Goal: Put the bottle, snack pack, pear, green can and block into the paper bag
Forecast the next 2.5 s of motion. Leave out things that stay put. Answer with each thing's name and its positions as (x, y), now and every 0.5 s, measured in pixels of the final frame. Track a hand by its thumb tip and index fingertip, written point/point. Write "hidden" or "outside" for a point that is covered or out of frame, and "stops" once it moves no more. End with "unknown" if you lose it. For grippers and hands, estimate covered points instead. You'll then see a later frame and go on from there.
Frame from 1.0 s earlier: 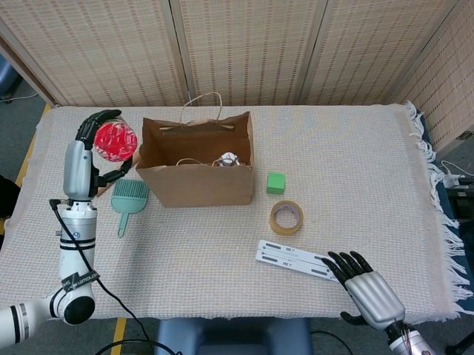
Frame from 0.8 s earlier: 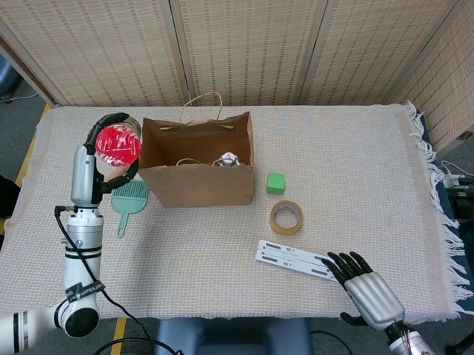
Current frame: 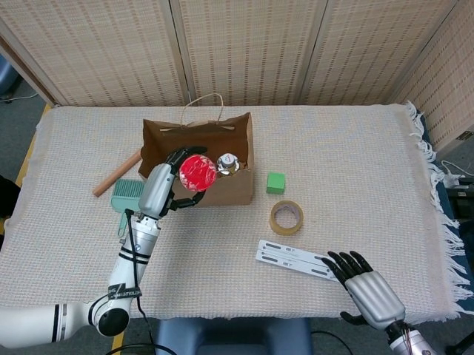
green can with red lid: (196, 171) (203, 176) (205, 182) (233, 193) (235, 180) (235, 180)
clear bottle with white cap: (228, 169) (227, 171) (227, 174) (234, 167) (238, 160) (238, 160)
left robot hand: (204, 191)/(207, 149) (211, 193)/(206, 144) (213, 198)/(210, 148) (230, 197)/(226, 151) (221, 184)/(221, 138) (141, 213)/(153, 175)

